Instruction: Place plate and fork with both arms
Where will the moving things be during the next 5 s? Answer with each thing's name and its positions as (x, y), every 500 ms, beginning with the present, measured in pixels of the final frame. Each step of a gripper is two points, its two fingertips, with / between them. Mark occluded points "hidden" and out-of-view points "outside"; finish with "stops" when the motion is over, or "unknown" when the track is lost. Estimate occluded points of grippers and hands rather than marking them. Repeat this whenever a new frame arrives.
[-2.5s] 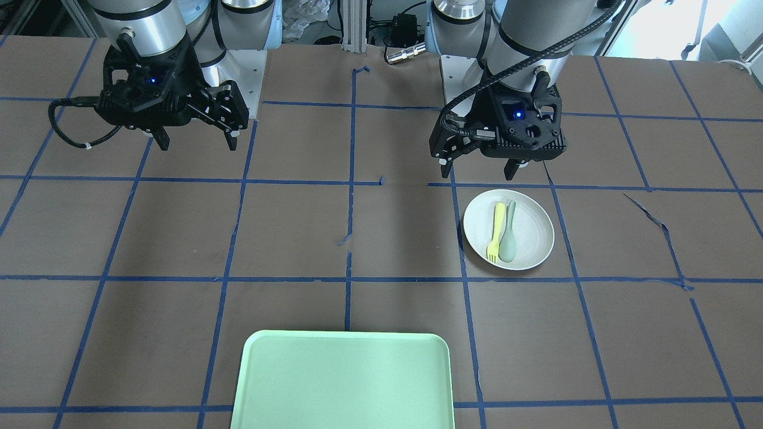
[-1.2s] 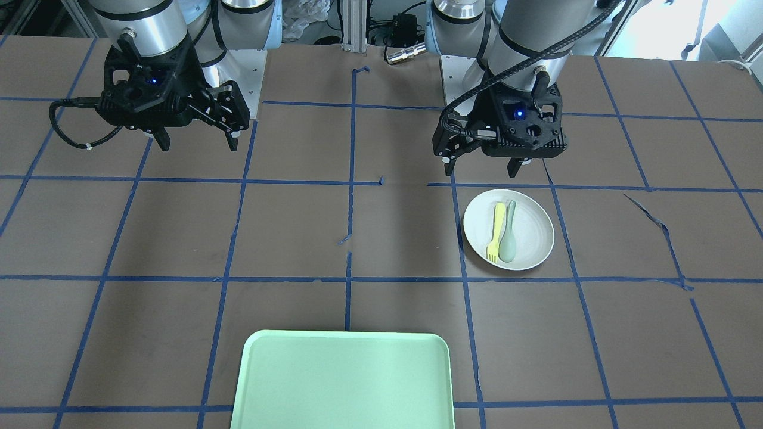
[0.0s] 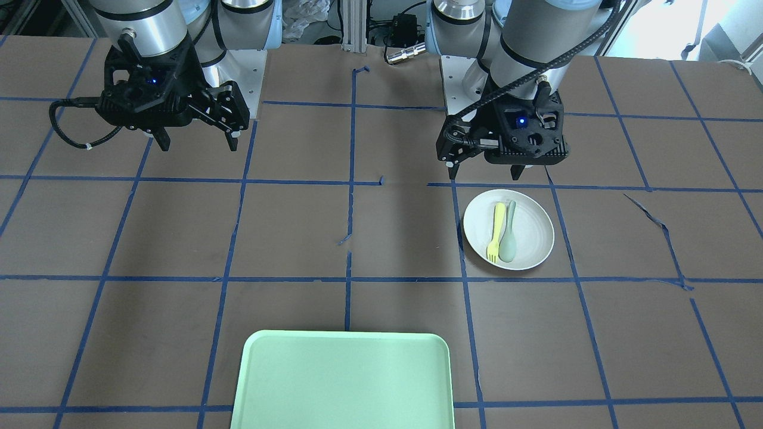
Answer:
white round plate: (509, 230) (509, 230) (509, 230) (509, 230) (510, 231) (511, 233) (511, 241) (497, 270) (464, 316) (430, 363) (398, 390)
yellow plastic fork: (496, 232) (496, 232) (496, 232) (496, 232) (497, 234) (499, 235) (498, 244) (483, 273) (449, 320) (415, 367) (384, 393)
pale green spoon: (509, 232) (509, 232) (509, 232) (509, 232) (511, 234) (512, 235) (512, 244) (498, 272) (465, 317) (432, 363) (400, 389)
robot's left gripper: (511, 176)/(454, 176) (581, 195)/(530, 197) (598, 219)/(556, 221) (579, 229)/(543, 229) (561, 230)/(539, 230) (549, 231)/(546, 231) (556, 239)/(553, 239) (551, 256)/(549, 255) (521, 295)/(520, 295) (486, 353)/(484, 353) (444, 392)/(442, 392)

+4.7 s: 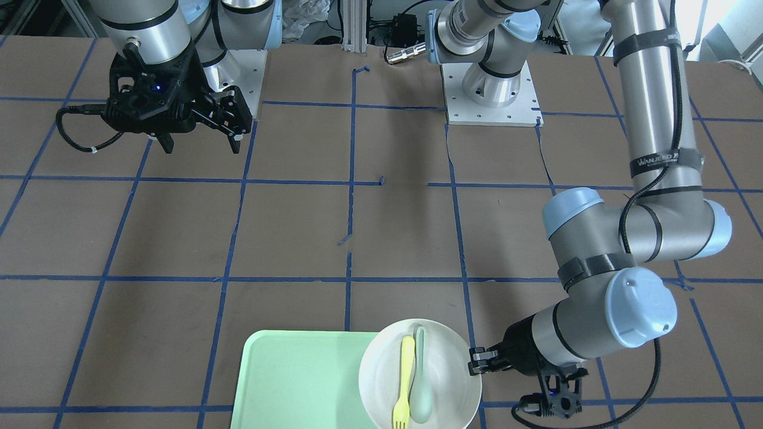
white round plate: (420, 378) (388, 395) (358, 411) (352, 410) (347, 409) stops
yellow plastic fork: (404, 383) (374, 398) (346, 412) (341, 411) (336, 410) stops
pale green spoon: (421, 378) (390, 394) (361, 409) (355, 407) (350, 406) stops
robot's left gripper: (473, 369)/(471, 369) (432, 400)/(430, 401) (413, 407)/(411, 407) (403, 404)/(401, 404) (400, 404)/(398, 405) (411, 402)/(381, 403) (463, 360)/(419, 363) (538, 271)/(491, 272) (546, 196)/(494, 197) (522, 164)/(467, 161) (523, 159)/(468, 156)
robot's right gripper: (236, 151)/(175, 150) (237, 151)/(176, 151) (238, 151)/(177, 151) (239, 151)/(178, 151) (239, 151)/(178, 151) (239, 151)/(178, 151) (238, 151)/(177, 151) (238, 151)/(177, 151) (239, 151)/(178, 151) (237, 152)/(176, 152) (237, 167)/(175, 167)

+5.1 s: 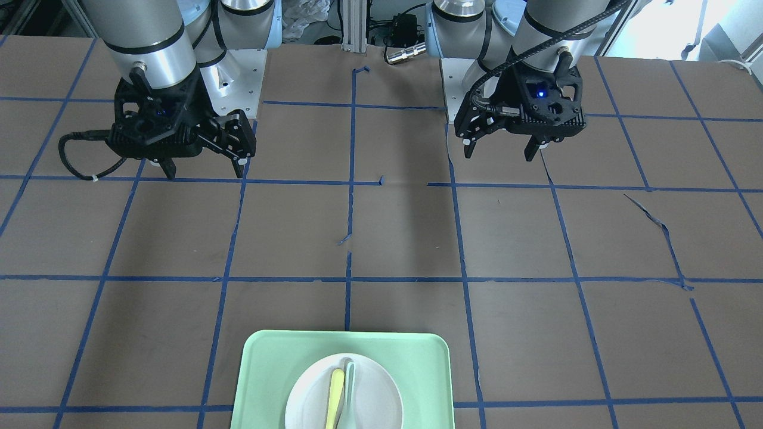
robot's right gripper: (240, 175)/(178, 176) (279, 274)/(217, 279) (317, 367)/(260, 372) (345, 404)/(292, 406) (359, 404)/(314, 404) (351, 395)/(318, 396) (348, 394)/(320, 395) stops

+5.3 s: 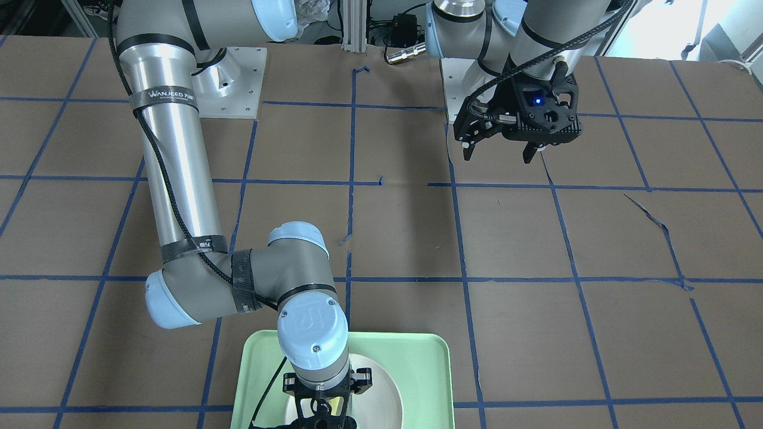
yellow plastic fork: (333, 410) (333, 410) (333, 410) (332, 410) (330, 410) (320, 410) (296, 409) (284, 408) (271, 407) (261, 406) (261, 406)
robot's right gripper: (345, 394)/(319, 396) (342, 394)/(317, 396) (341, 394)/(317, 396) (340, 394)/(320, 395) (336, 393)/(322, 394) (333, 393)/(321, 394) (295, 395)/(282, 396) (266, 395)/(254, 396) (268, 391)/(256, 392) (277, 379)/(242, 382) (263, 305)/(206, 309)

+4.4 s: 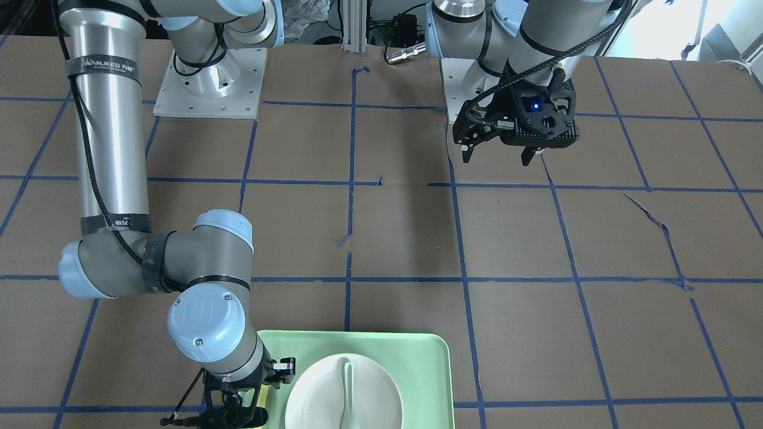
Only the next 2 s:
robot's right gripper: (276, 384)/(248, 386) (270, 329)/(214, 333) (237, 213)/(177, 213) (234, 160)/(173, 159) (238, 152)/(177, 152)

